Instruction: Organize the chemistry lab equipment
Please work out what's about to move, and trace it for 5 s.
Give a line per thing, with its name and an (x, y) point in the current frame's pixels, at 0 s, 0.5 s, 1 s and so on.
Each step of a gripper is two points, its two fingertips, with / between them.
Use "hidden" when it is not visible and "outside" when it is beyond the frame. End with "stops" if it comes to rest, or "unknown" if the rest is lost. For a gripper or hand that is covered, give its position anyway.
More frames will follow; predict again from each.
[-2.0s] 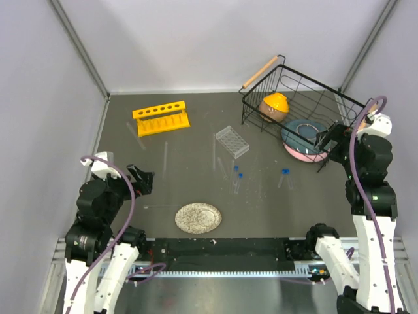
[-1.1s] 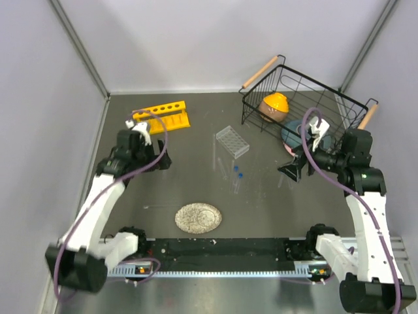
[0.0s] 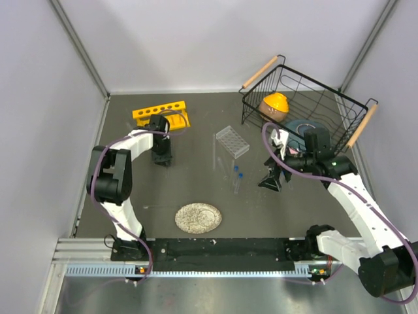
clear glass test tube: (167, 159) (178, 161) (209, 150) (216, 147) (216, 148) (216, 158) (216, 162) (217, 163) (187, 149) (176, 123) (174, 109)
robot's left gripper: (166, 165)/(170, 165) (177, 166)/(180, 165) (211, 155)/(212, 155) (219, 152)/(220, 151) (215, 152)/(223, 151) (199, 143)/(210, 140) (209, 152)/(214, 150) (210, 152)/(212, 151) (181, 140)/(184, 140) (166, 103)/(169, 102) (169, 89)/(172, 89)
robot's right gripper: (257, 183)/(264, 164) (250, 187)/(253, 169) (221, 172)/(230, 162) (216, 161)/(221, 158) (216, 164)/(217, 164) (219, 175)/(219, 174) (219, 178)/(220, 177) (219, 180)/(220, 178) (239, 170)/(242, 151) (245, 184)/(248, 163) (246, 186)/(248, 164)

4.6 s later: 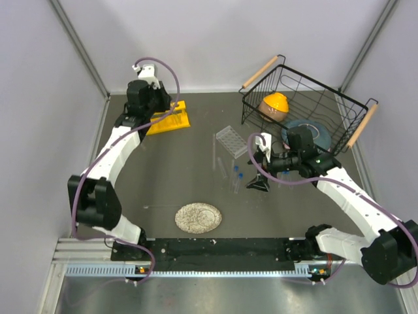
clear glass test tube: (174, 114) (174, 107) (174, 100) (175, 103) (177, 109) stops
robot's left gripper: (167, 98)/(170, 98) (169, 86)/(172, 86) (171, 89)/(174, 89) (172, 93)/(175, 93) (175, 99)/(178, 100) (169, 104)/(182, 105) (148, 101)/(169, 99) (119, 139)/(136, 127) (128, 145)/(141, 135) (128, 150)/(140, 143) (132, 149)/(138, 146)

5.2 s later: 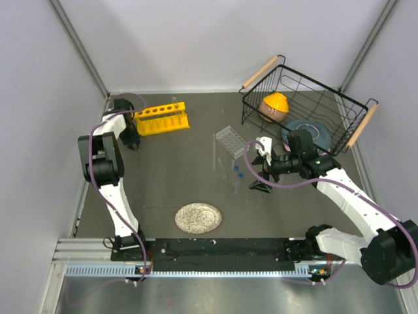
clear glass test tube: (131, 139) (132, 148) (151, 149) (188, 143) (208, 138) (217, 136) (216, 137) (216, 146) (216, 155) (217, 157) (217, 159)
robot's left gripper: (135, 148)/(136, 147) (134, 161)/(136, 160) (154, 163)/(156, 162) (206, 164)/(207, 164) (222, 155)/(224, 156) (224, 154)/(226, 154) (221, 153)/(228, 153) (196, 146)/(211, 146) (195, 147)/(207, 145) (204, 141)/(213, 140) (208, 141)/(211, 141)
robot's right gripper: (249, 186)/(252, 164) (249, 187)/(252, 164) (248, 190)/(249, 168) (236, 185)/(235, 167) (223, 169)/(226, 160) (222, 163)/(223, 161) (222, 163)/(222, 162) (225, 171)/(226, 169) (226, 178)/(226, 176) (226, 180)/(226, 178) (226, 181)/(226, 179)

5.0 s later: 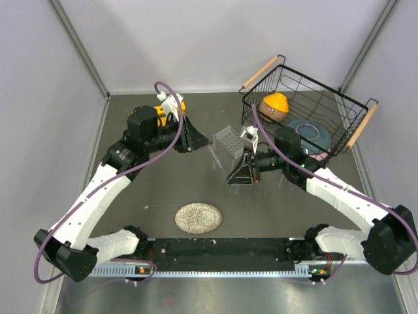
clear glass test tube: (217, 159) (212, 156) (187, 136) (170, 116) (167, 107) (167, 102) (168, 102) (169, 106) (170, 112) stops
robot's left gripper: (209, 141)/(211, 141) (204, 140)/(206, 140) (176, 121)/(180, 121) (162, 105)/(166, 105) (159, 91)/(163, 91) (160, 87)/(164, 87) (162, 89)/(165, 89) (164, 95)/(167, 95) (165, 102)/(169, 101) (158, 106)/(171, 105) (134, 98)/(155, 94)
robot's right gripper: (226, 181)/(226, 180) (228, 187)/(229, 174) (248, 171)/(255, 152) (256, 171)/(265, 151) (256, 172)/(265, 152) stops

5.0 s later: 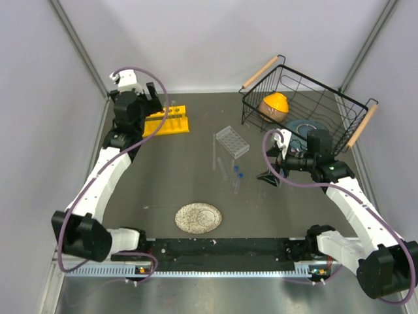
clear glass test tube: (214, 152) (214, 152) (214, 152) (214, 152) (214, 152) (213, 152) (210, 154) (201, 158) (193, 167) (194, 174) (194, 181)
robot's left gripper: (132, 100)/(154, 95) (124, 138)/(147, 132) (134, 166)/(157, 163) (129, 169)/(152, 166) (125, 170)/(148, 166) (122, 171)/(145, 166) (121, 171)/(145, 166) (121, 172)/(144, 166) (141, 171)/(161, 166) (172, 168)/(182, 159) (176, 168)/(182, 159)
robot's right gripper: (257, 175)/(264, 154) (260, 176)/(267, 155) (243, 181)/(249, 163) (206, 160)/(221, 149) (205, 152)/(219, 146) (208, 150)/(217, 146) (209, 152)/(213, 151) (197, 160)/(199, 159) (190, 168)/(191, 167) (193, 171)/(194, 169) (188, 179)/(189, 177)

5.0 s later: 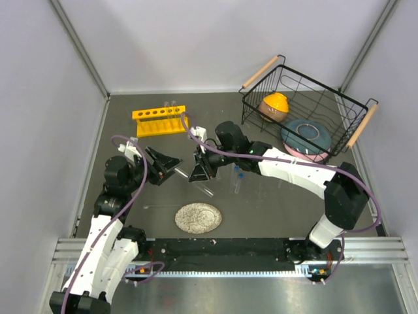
clear glass test tube: (194, 182) (196, 183) (194, 183) (183, 174) (167, 146) (155, 118) (155, 107) (156, 105) (157, 107) (158, 111) (160, 116)
robot's left gripper: (176, 168)/(182, 159) (177, 170)/(181, 166) (178, 170)/(180, 169) (166, 162)/(168, 161) (152, 131)/(155, 130) (143, 101)/(147, 100) (145, 90)/(149, 90) (149, 94)/(153, 93) (151, 97)/(155, 96) (153, 102)/(157, 101) (153, 105)/(160, 105)
robot's right gripper: (188, 180)/(189, 178) (190, 181)/(190, 179) (190, 183)/(191, 181) (194, 192)/(198, 173) (223, 170)/(226, 147) (240, 178)/(242, 157) stops

